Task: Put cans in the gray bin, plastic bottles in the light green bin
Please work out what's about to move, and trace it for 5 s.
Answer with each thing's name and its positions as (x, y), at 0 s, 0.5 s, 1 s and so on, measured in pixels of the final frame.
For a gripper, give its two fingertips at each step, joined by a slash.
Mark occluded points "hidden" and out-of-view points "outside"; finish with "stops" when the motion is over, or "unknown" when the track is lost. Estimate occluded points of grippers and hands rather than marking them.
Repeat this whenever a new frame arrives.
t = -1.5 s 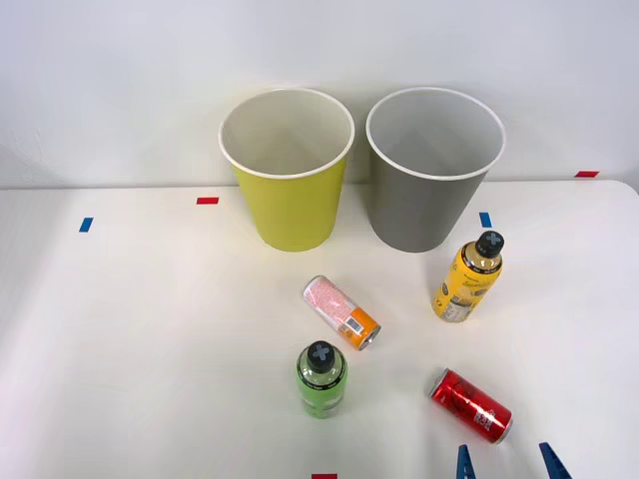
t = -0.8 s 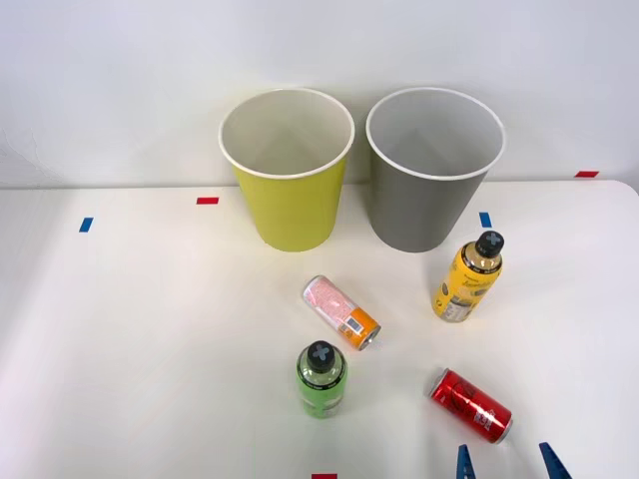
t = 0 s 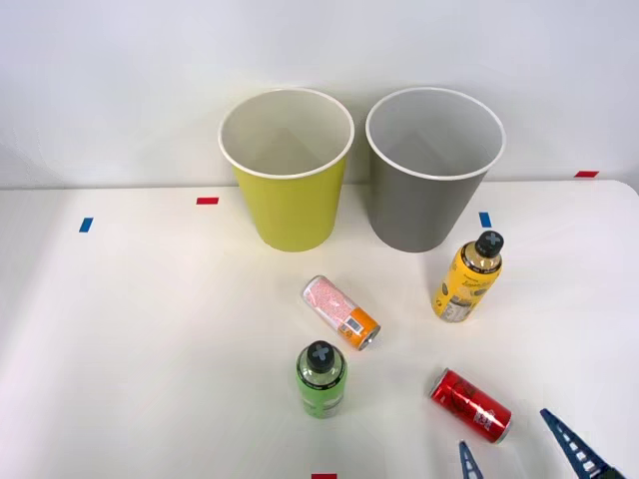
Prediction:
robot's right gripper: (467, 446)/(542, 414) (466, 429)/(534, 385) (468, 416)/(529, 367) (467, 415)/(522, 364) (453, 423)/(502, 370) (455, 428)/(503, 375) (440, 421)/(485, 368) (429, 414)/(473, 364) (435, 417)/(478, 366) (429, 417)/(471, 368) (430, 408)/(469, 364)

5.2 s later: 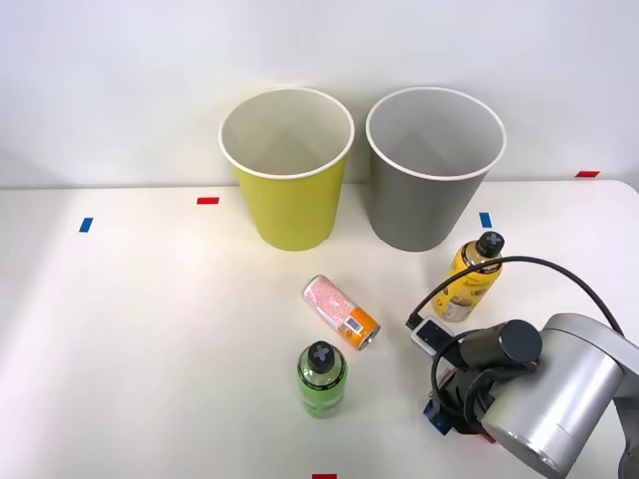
red soda can: (472, 407) (480, 408) (487, 409) (494, 407) (497, 361) (500, 312) (511, 221) (516, 139) (496, 95) (461, 79) (442, 76)
robot's right gripper: (440, 400)/(466, 371) (456, 386)/(457, 384) (462, 381)/(463, 380) (495, 397)/(497, 396) (494, 351)/(496, 350) (483, 273)/(485, 272) (502, 174)/(504, 173) (514, 91)/(516, 91) (492, 56)/(493, 56) (451, 46)/(453, 46) (427, 50)/(448, 46)

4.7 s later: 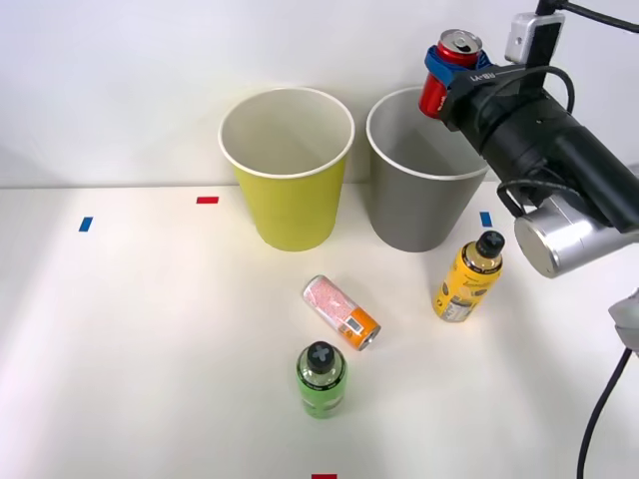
robot's right gripper: (441, 46)/(443, 45) (418, 52)/(456, 45) (405, 47)/(471, 34) (434, 57)/(507, 45) (491, 119)/(564, 111) (539, 221)/(609, 217) (555, 283)/(621, 291) (538, 317)/(600, 332) (530, 323)/(595, 332) (494, 340)/(556, 346) (468, 377)/(534, 370)

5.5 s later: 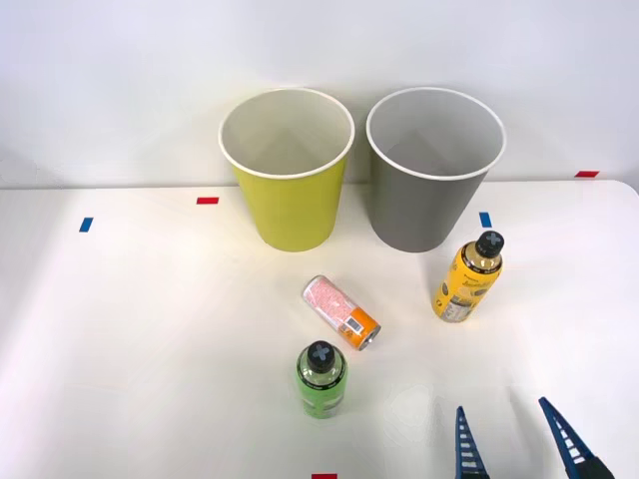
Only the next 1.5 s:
robot's right gripper: (464, 412)/(540, 404) (465, 443)/(547, 436) stops

